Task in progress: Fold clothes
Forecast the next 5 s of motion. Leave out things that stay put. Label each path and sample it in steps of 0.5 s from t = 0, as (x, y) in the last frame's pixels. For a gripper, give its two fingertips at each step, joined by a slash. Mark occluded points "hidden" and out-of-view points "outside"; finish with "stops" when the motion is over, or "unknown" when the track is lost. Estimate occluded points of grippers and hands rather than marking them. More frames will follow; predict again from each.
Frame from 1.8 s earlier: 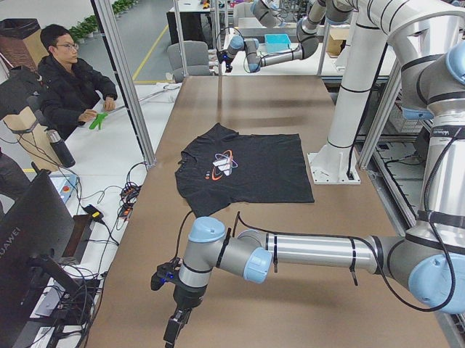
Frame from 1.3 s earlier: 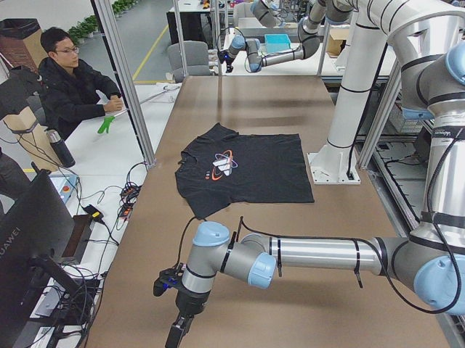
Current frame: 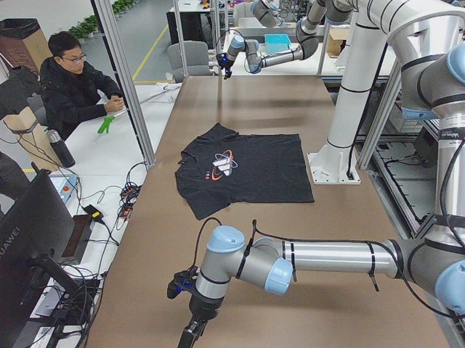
left gripper: (180, 347)/(187, 347) (180, 347)/(187, 347) (180, 347)/(187, 347) (180, 347)/(187, 347) (180, 347)/(187, 347) (180, 347)/(187, 347) (180, 347)/(187, 347) (181, 347)/(187, 347) (180, 336)/(185, 335) (178, 322)/(183, 319) (177, 307)/(180, 303)
right gripper: (225, 79)/(230, 77) (222, 94)/(227, 91) (220, 109)/(224, 106) (217, 123)/(221, 121) (218, 124)/(221, 122) (218, 124)/(221, 123) (217, 125)/(220, 125) (220, 131)/(222, 130) (220, 136)/(222, 136) (218, 141)/(220, 141) (217, 146)/(219, 146)

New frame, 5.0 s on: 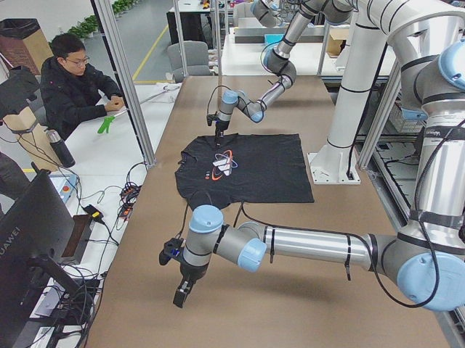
left gripper: (177, 307)/(180, 302) (186, 256)/(188, 253) (190, 233)/(193, 230) (191, 228)/(194, 225) (192, 223)/(195, 220) (198, 210)/(200, 207) (205, 195)/(207, 192) (206, 184)/(208, 183) (205, 179)/(207, 178) (206, 180)/(208, 179) (208, 182)/(211, 180)
right gripper: (217, 146)/(219, 146) (220, 145)/(222, 144) (222, 144)/(224, 143) (222, 144)/(225, 143) (223, 144)/(226, 143) stops

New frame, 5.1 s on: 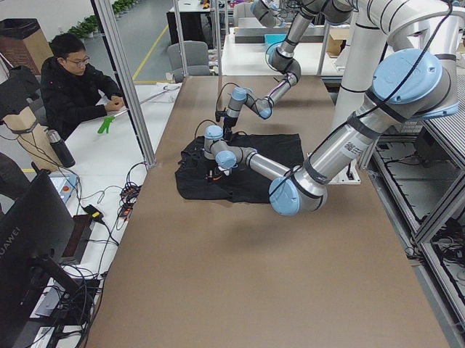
left gripper: (209, 182)/(211, 181) (221, 186)/(223, 184) (229, 187)/(231, 185) (229, 186)/(231, 184) (225, 184)/(227, 182) (228, 185)/(230, 183) (235, 188)/(237, 186) (242, 191)/(245, 187) (249, 194)/(253, 188) (256, 196)/(261, 189) (255, 196)/(262, 189)
right gripper: (226, 143)/(230, 141) (226, 143)/(230, 141) (226, 143)/(230, 142) (228, 144)/(231, 143) (230, 145)/(233, 144) (231, 145)/(235, 144) (232, 145)/(236, 143) (236, 143)/(239, 141) (241, 140)/(245, 138) (245, 137)/(249, 136) (236, 140)/(239, 138)

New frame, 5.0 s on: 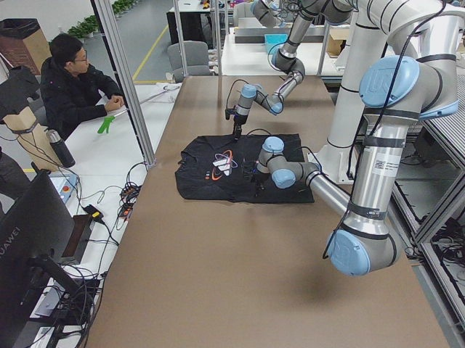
left gripper: (255, 196)/(262, 189) (256, 195)/(262, 188) (257, 194)/(263, 187) (257, 193)/(264, 186) (258, 192)/(265, 185) (260, 192)/(267, 184) (266, 193)/(273, 185) stops
right gripper: (235, 140)/(239, 138) (234, 141)/(238, 140) (234, 142)/(238, 140) (239, 140)/(242, 139) (244, 139)/(247, 137) (254, 136)/(257, 134) (274, 130)/(278, 126) (284, 131)/(288, 127) (290, 136)/(294, 131) (292, 136)/(296, 132) (294, 136)/(298, 132)

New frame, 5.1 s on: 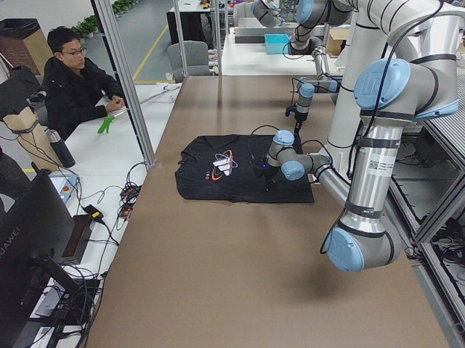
black printed T-shirt: (243, 168) (243, 168) (243, 168) (243, 168) (244, 168) (244, 168) (244, 168) (245, 168) (245, 167) (240, 166) (230, 166)
left gripper: (267, 191)/(275, 183) (271, 192)/(279, 184) (275, 193)/(282, 185) (278, 194)/(285, 186) (292, 198)/(299, 192) (306, 202)/(312, 198) (312, 202)/(317, 200) (312, 200)/(315, 198) (312, 197)/(314, 195) (294, 187)/(297, 185) (265, 181)/(267, 180)
right gripper: (295, 136)/(299, 133) (296, 135)/(299, 132) (296, 134)/(299, 132) (297, 133)/(299, 132) (298, 132)/(300, 131) (298, 131)/(301, 131) (299, 131)/(301, 130) (299, 130)/(301, 130) (299, 129)/(301, 128) (285, 121)/(287, 120) (259, 117)/(261, 116)

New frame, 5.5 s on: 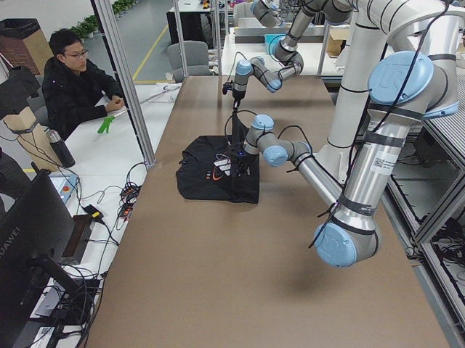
black printed T-shirt: (221, 165) (218, 166) (215, 166) (213, 166) (213, 167) (213, 167) (213, 167) (213, 167) (220, 166) (246, 159) (260, 155)
left gripper: (237, 176)/(239, 175) (219, 179)/(222, 178) (202, 182)/(204, 181) (190, 187)/(192, 186) (187, 195)/(189, 193) (186, 196)/(188, 195) (186, 197)/(189, 195) (186, 198)/(191, 196) (186, 200)/(192, 196) stops
right gripper: (234, 112)/(236, 112) (222, 117)/(224, 116) (210, 121)/(212, 120) (202, 123)/(205, 122) (200, 123)/(204, 121) (222, 127)/(226, 124) (240, 130)/(244, 128) (242, 132)/(245, 130) (253, 132)/(255, 130) (286, 129)/(288, 128) (304, 128)/(307, 126)

